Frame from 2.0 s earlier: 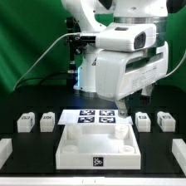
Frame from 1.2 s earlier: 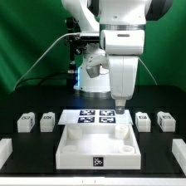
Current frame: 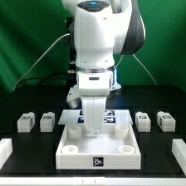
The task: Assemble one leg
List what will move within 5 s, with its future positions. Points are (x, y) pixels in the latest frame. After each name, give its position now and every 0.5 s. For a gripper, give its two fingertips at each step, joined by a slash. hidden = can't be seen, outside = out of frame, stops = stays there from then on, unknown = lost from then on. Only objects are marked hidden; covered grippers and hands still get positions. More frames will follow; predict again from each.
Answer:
white square tabletop: (98, 146) (98, 147) (99, 148) (117, 153) (141, 160) stops
gripper: (95, 134)/(96, 126) (95, 131)/(95, 130) (95, 131)/(95, 130) (115, 137)/(115, 136) (132, 145)/(132, 144) (132, 145)/(131, 143) (132, 152)/(130, 138) (132, 152)/(129, 138) (131, 141)/(133, 129) (156, 125)/(172, 117) (161, 123)/outside

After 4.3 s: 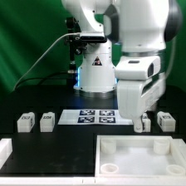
white table leg with tags: (166, 122) (166, 122) (166, 122) (166, 122) (166, 122) (167, 122) (168, 121) (169, 121) (168, 117) (170, 107) (169, 99)
gripper: (143, 129)/(154, 119) (161, 124)/(183, 117) (162, 122)/outside (159, 118)/(184, 115) (160, 117)/(184, 115) (160, 119)/(184, 117) (164, 121)/(180, 119) (167, 120)/(178, 119) (166, 113)/(177, 111) (168, 89)/(182, 86) (161, 89)/(175, 86)

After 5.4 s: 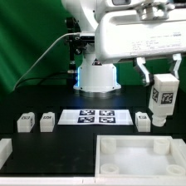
white table leg with tags: (163, 99) (169, 116) (174, 134) (178, 145) (179, 150) (179, 153) stops
gripper: (152, 84)/(167, 83) (152, 98)/(167, 97) (161, 124)/(177, 122) (170, 129)/(184, 127) (168, 138)/(184, 136) (166, 141)/outside (160, 142)/outside (159, 140)/outside (158, 130)/outside (163, 137)/outside (165, 143)/outside

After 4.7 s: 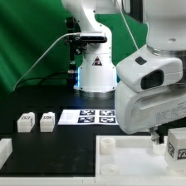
gripper: (162, 143)/outside (169, 142)/outside (169, 141)/outside (172, 140)/outside (178, 139)/outside (182, 139)/outside (169, 138)/outside (160, 141)/outside (168, 140)/outside (169, 139)/outside (175, 136)/(182, 141)

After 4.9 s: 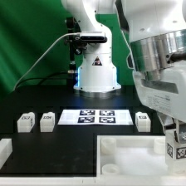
gripper: (173, 136)/(181, 141) (175, 136)/outside (163, 138)/outside (159, 143)/outside (172, 141)/outside (170, 139)/(182, 143) (169, 139)/(184, 144) (163, 141)/outside (164, 144)/outside (171, 143)/outside (168, 141)/(179, 147)

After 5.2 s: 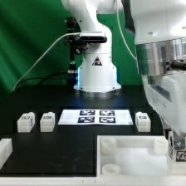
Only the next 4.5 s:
gripper: (172, 140)/(178, 147) (168, 138)/(184, 151) (160, 141)/outside (162, 139)/outside (171, 138)/outside (178, 138)/(178, 144) (178, 136)/(178, 146) (166, 140)/outside (158, 146)/outside (168, 147)/outside

